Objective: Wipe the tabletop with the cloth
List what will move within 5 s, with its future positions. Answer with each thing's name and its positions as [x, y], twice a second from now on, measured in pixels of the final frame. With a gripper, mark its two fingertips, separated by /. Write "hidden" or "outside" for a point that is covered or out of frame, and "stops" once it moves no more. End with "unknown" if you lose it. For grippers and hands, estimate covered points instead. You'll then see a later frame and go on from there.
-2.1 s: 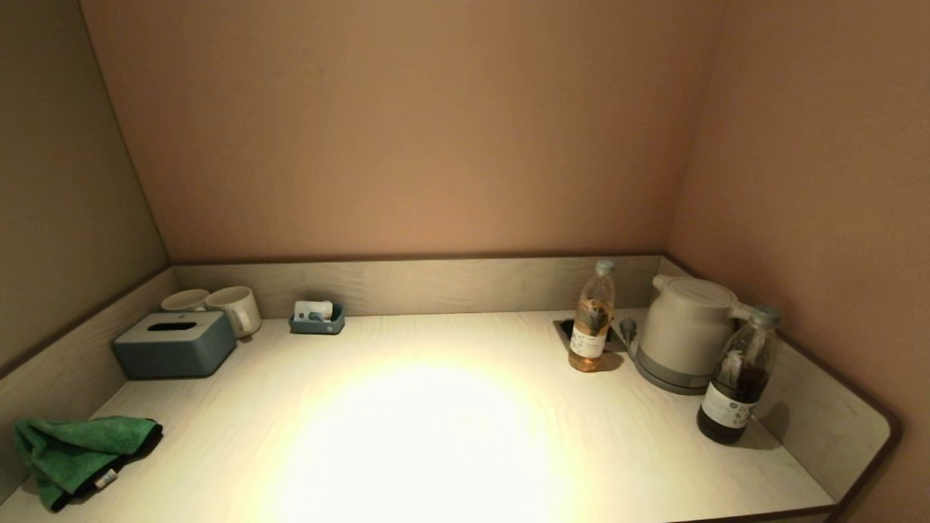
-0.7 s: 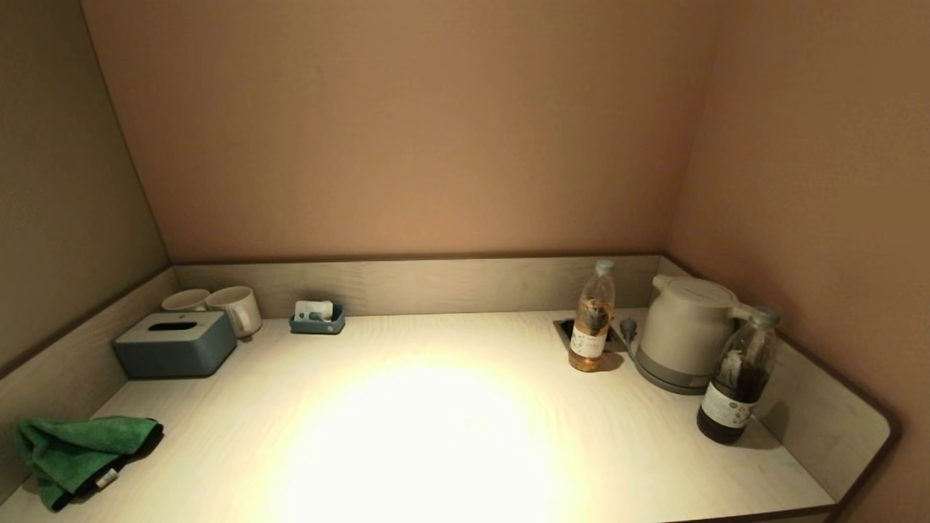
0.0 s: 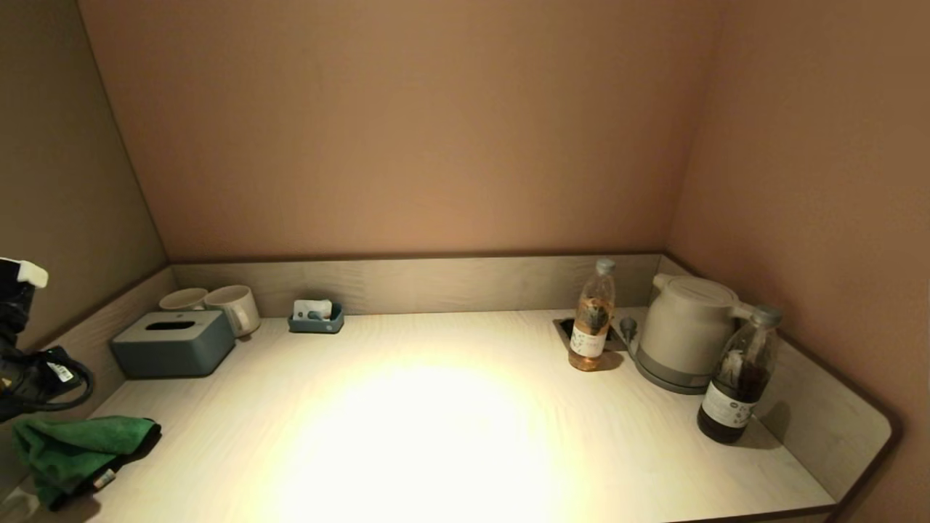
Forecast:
green cloth: [81, 456] [81, 456] [81, 456] [81, 456] [81, 456] [81, 456] [82, 456] [83, 456] [88, 453] [110, 429] [194, 375]
robot's left gripper: [82, 382]/[85, 380] [86, 416]/[88, 415] [76, 419]/[101, 404] [60, 413]/[120, 377] [64, 418]/[131, 374] [63, 437]/[133, 389] [75, 447]/[144, 399] [90, 442]/[137, 409] [110, 423]/[117, 419] [124, 390]/[131, 385] [221, 327]/[228, 324]

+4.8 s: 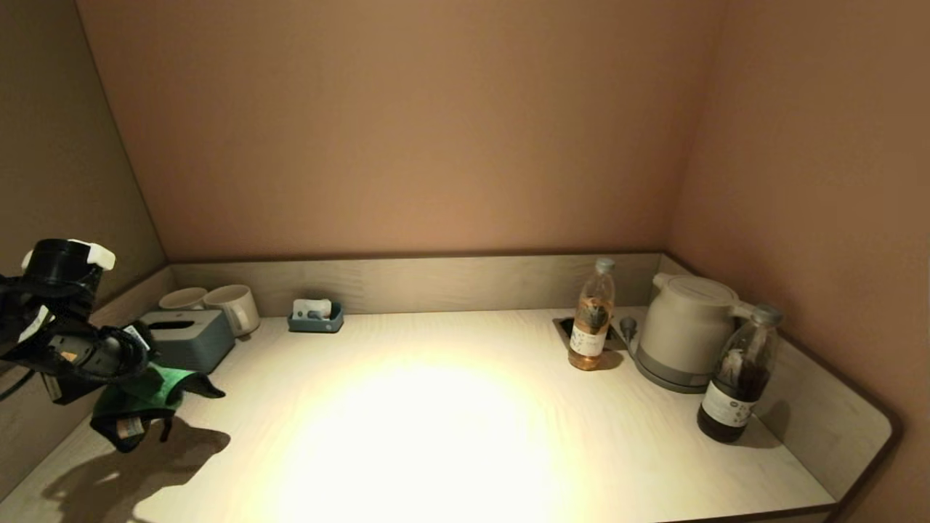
green cloth: [150, 397] [260, 343] [334, 343] [417, 355] [466, 381] [481, 402] [488, 414] [494, 424] [461, 416] [424, 403] [461, 414]
robot's left gripper: [173, 350]/[179, 346] [292, 306]/[298, 304] [356, 303]/[361, 304] [426, 318]/[431, 319] [484, 334]/[489, 336] [492, 355]/[497, 357] [500, 378]/[505, 381] [504, 394]/[508, 398] [459, 385]/[464, 387] [429, 361]/[434, 363] [466, 350]/[471, 352]

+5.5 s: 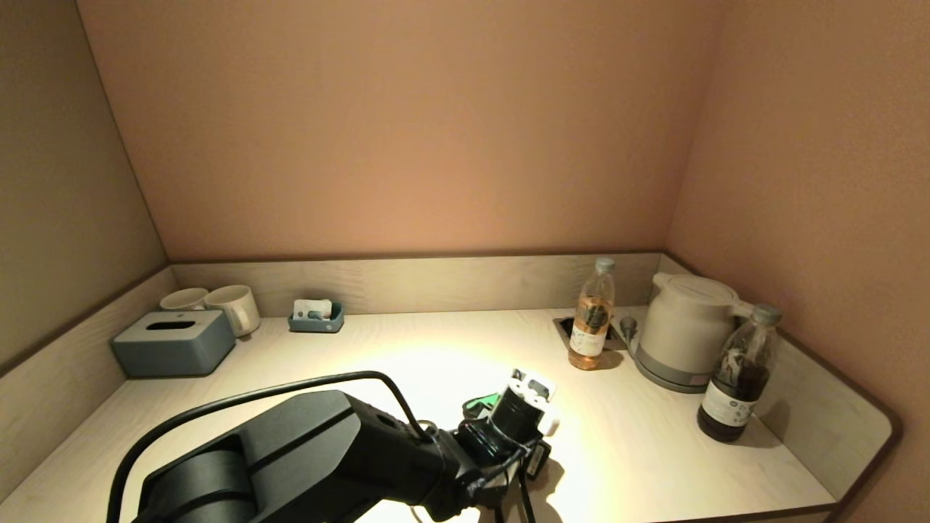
green cloth: [501, 426] [446, 423] [417, 412] [445, 397] [479, 418] [449, 432] [408, 411] [420, 399] [472, 413] [448, 428] [387, 417]
robot's left gripper: [524, 388]/[529, 391] [480, 416]/[485, 419] [419, 381]/[424, 383] [465, 348]/[470, 350] [507, 387]/[512, 390] [457, 413]/[462, 415] [387, 388]/[392, 390] [427, 342]/[431, 343] [498, 364]/[503, 367] [473, 403]/[478, 406] [391, 382]/[396, 384]

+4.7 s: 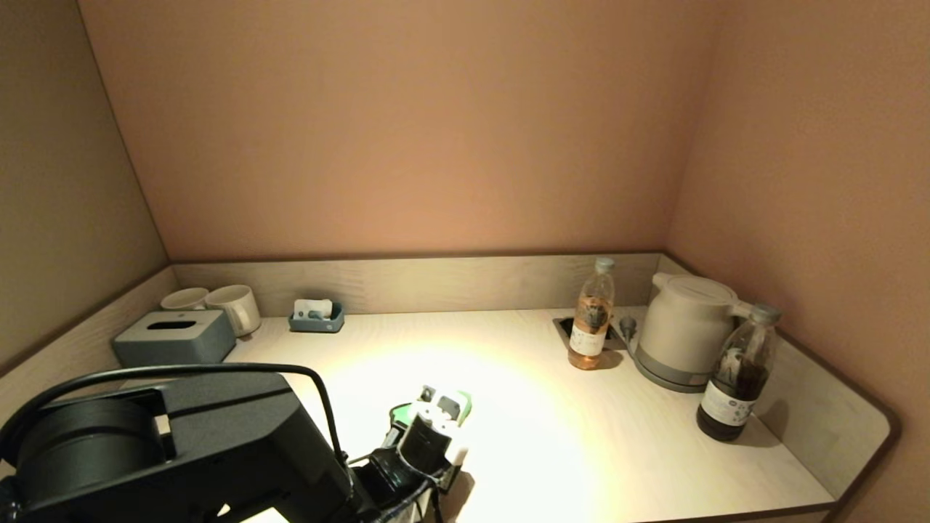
green cloth: [430, 429] [366, 411] [321, 384] [215, 362] [45, 386] [11, 395] [30, 382] [53, 385] [68, 391] [74, 400] [92, 419]
robot's left gripper: [443, 397]/[449, 400] [377, 378]/[382, 380] [339, 349]/[345, 350] [235, 302]/[243, 302] [43, 346]/[53, 344] [5, 358]/[16, 355] [55, 331]/[63, 328] [97, 343]/[105, 340] [103, 348]/[110, 346] [106, 358]/[115, 355] [75, 345]/[125, 326]

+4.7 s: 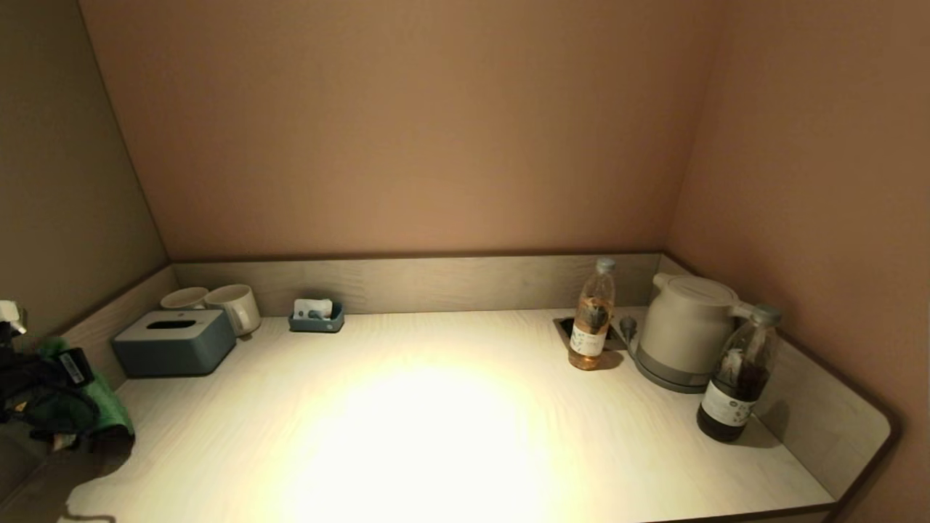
green cloth: [78, 404] [103, 433] stops
robot's left gripper: [91, 355]/[123, 342] [67, 345]/[128, 321] [67, 334]/[111, 318] [70, 304]/[73, 303] [11, 246]/[14, 245] outside outside outside stops

